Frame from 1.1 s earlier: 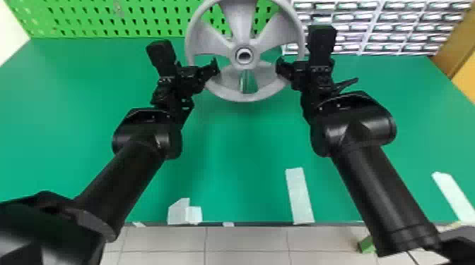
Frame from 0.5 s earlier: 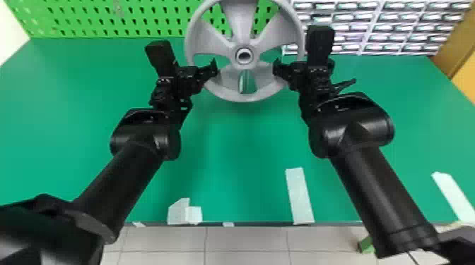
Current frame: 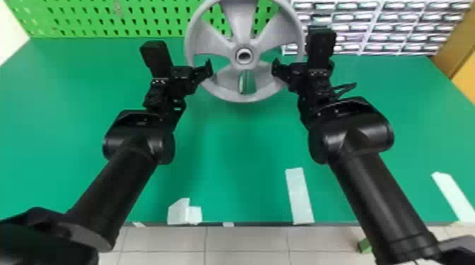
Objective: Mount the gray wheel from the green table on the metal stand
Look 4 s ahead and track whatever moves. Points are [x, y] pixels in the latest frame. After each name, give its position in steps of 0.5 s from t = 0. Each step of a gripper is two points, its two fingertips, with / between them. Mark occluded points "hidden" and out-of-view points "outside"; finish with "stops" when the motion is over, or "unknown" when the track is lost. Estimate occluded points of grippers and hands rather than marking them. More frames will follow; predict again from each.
robot's left gripper: [173, 56]/[210, 56] [169, 53]/[207, 55] [163, 57]/[202, 59] [146, 70]/[187, 70] [129, 78]/[171, 78] [122, 83]/[165, 84] [118, 89]/[160, 91] [121, 95]/[162, 97] [120, 94]/[160, 97]
robot's right gripper: [282, 55]/[324, 54] [282, 53]/[325, 54] [287, 54]/[331, 56] [290, 63]/[334, 67] [292, 64]/[339, 65] [291, 79]/[337, 78] [290, 92]/[334, 91] [294, 96]/[338, 94] [294, 96]/[338, 94]

